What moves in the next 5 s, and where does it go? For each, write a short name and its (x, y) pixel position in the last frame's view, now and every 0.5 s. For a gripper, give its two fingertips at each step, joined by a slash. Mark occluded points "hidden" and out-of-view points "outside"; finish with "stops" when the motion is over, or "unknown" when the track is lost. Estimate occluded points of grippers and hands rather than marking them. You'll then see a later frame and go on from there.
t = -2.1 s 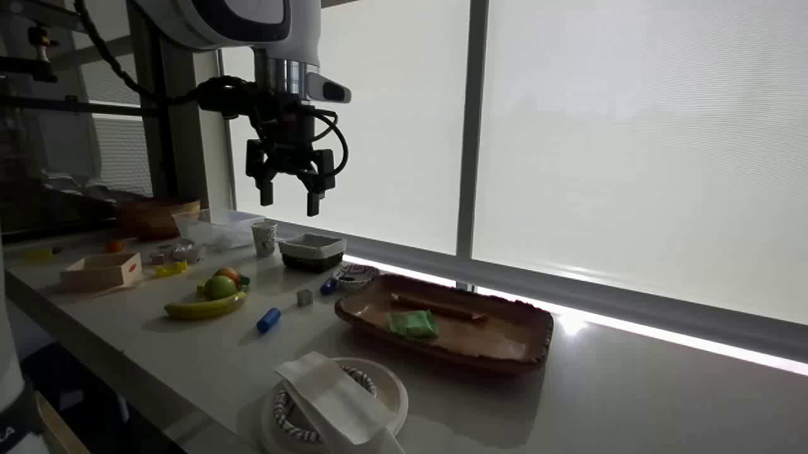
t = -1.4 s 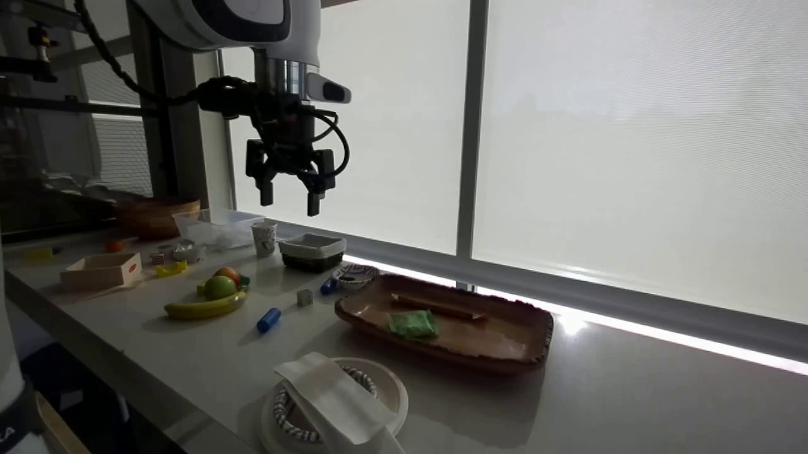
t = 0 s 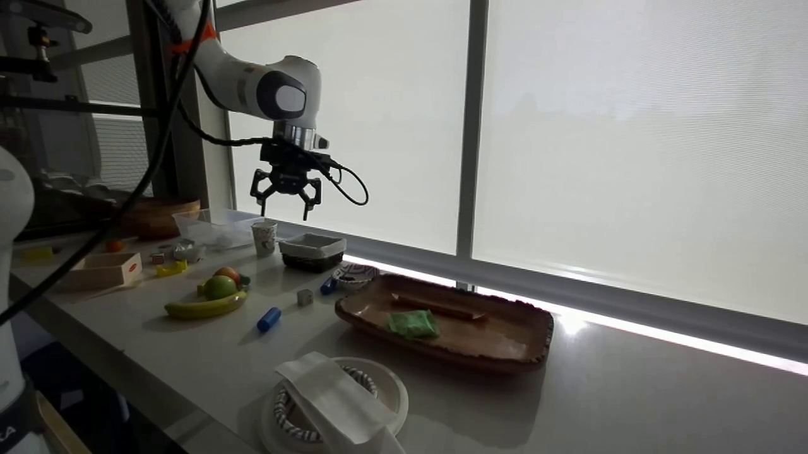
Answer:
gripper: (303, 220)/(264, 216) (254, 224)/(214, 219) (234, 234)/(193, 228) (226, 245)/(191, 238) (238, 253)/(209, 246) (243, 256)/(214, 249) (239, 269)/(209, 262) (231, 276)/(200, 270) (237, 282)/(207, 276) stops

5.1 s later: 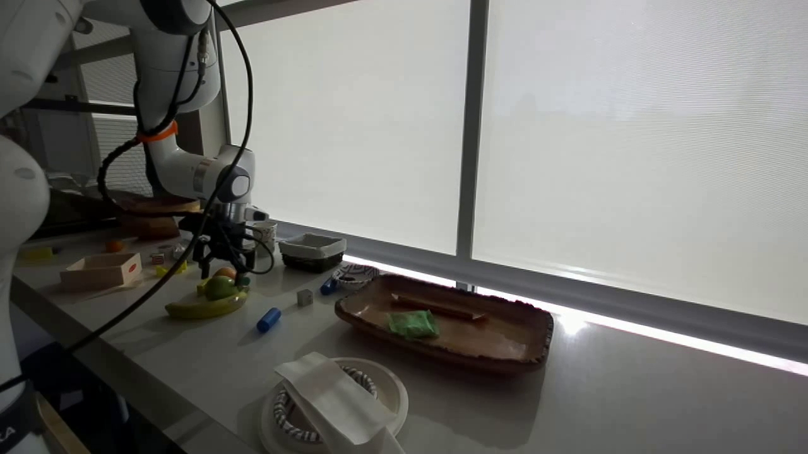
gripper: (237, 284)/(206, 278) (235, 284)/(212, 279) (225, 270)/(222, 269) (229, 274)/(209, 269) (236, 279)/(202, 272) (230, 289)/(196, 283) (227, 291)/(201, 286) (234, 285)/(208, 281) (238, 256)/(212, 253) (249, 257)/(213, 252) (224, 273)/(186, 266)

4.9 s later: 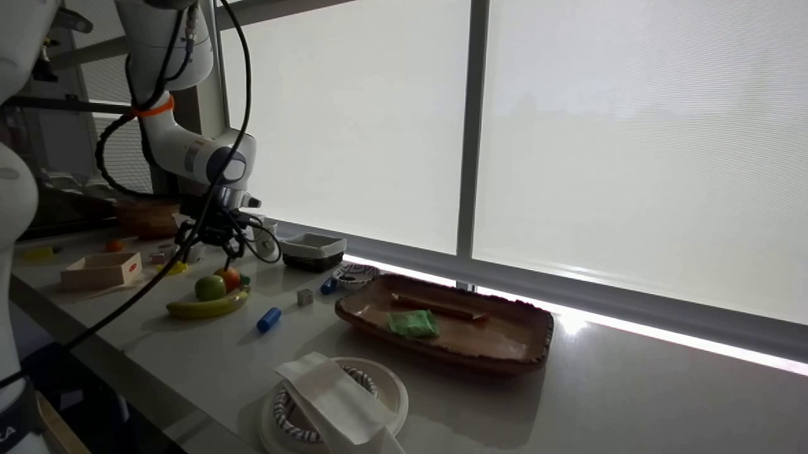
green apple: (210, 289) (211, 289) (212, 289) (214, 287) (226, 269) (254, 248) (276, 252) (277, 263) stops
gripper: (224, 270)/(186, 264) (233, 283)/(197, 279) (229, 291)/(196, 287) (228, 290)/(200, 287) (231, 271)/(201, 269) (270, 250)/(242, 248) (290, 253)/(264, 249) (290, 268)/(265, 264) (294, 273)/(269, 269) (301, 248)/(271, 244) (280, 236)/(250, 235)

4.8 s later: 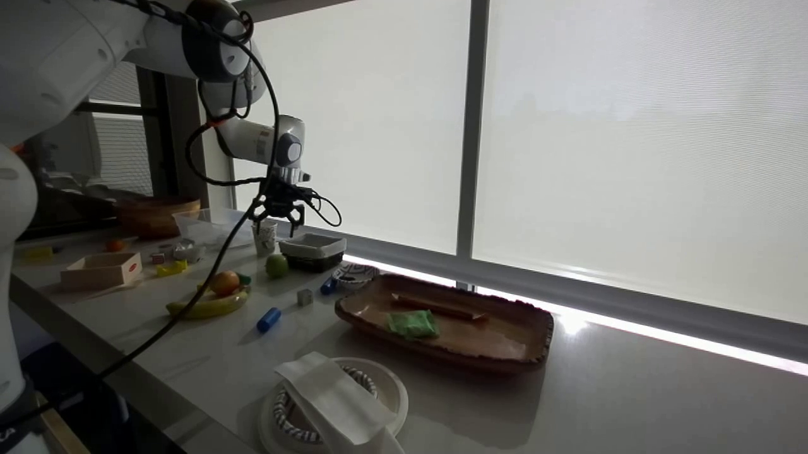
green cylinder block: (242, 279) (242, 279) (242, 279) (242, 279) (242, 279) (242, 279) (244, 278) (247, 275) (247, 262) (256, 250) (266, 248)
gripper: (290, 237)/(259, 235) (277, 237)/(247, 236) (264, 248)/(236, 249) (246, 261)/(217, 262) (256, 266)/(229, 270) (258, 270)/(233, 274) (255, 275)/(234, 279) (252, 278)/(243, 279) (250, 265)/(241, 267) (257, 248)/(247, 248) (274, 249)/(263, 248)

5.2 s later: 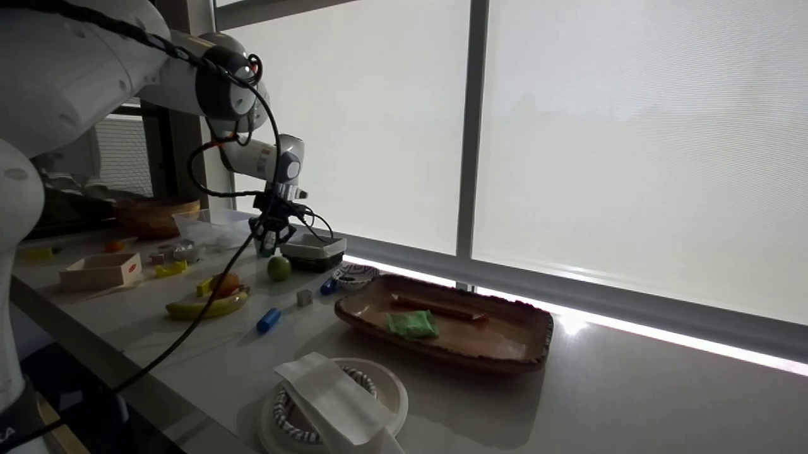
green apple: (279, 269) (279, 269) (280, 269) (280, 269) (278, 270) (273, 272) (273, 270) (271, 271) (263, 269) (247, 268) (241, 264)
green cylinder block: (268, 250) (271, 245) (280, 252) (278, 256) (280, 260) (284, 263) (285, 268) (286, 270) (281, 276) (272, 277) (274, 276)
gripper: (273, 254)/(262, 252) (276, 248)/(266, 247) (289, 252)/(280, 251) (286, 253)/(277, 252) (301, 258)/(293, 257) (303, 262)/(294, 260) (296, 269)/(288, 267) (293, 273)/(285, 270) (295, 278)/(277, 269) (297, 278)/(275, 266) (291, 270)/(268, 258)

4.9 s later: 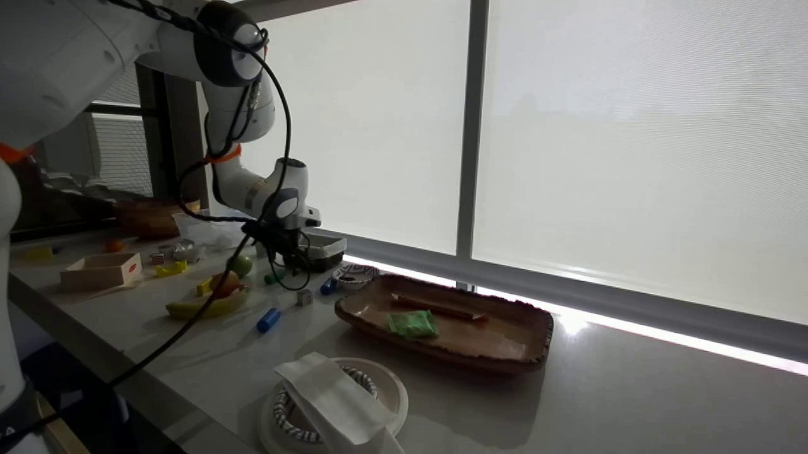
red-orange apple: (225, 284) (225, 284) (225, 284) (225, 284) (225, 284) (225, 284) (225, 284) (226, 284) (222, 276) (218, 268) (221, 265)
gripper: (294, 274)/(272, 262) (275, 261)/(251, 250) (252, 255)/(223, 245) (249, 259)/(218, 255) (249, 266)/(217, 265) (248, 266)/(216, 265) (241, 270)/(209, 269) (244, 279)/(217, 278) (241, 276)/(223, 275) (234, 263)/(217, 262) (232, 256)/(218, 256)

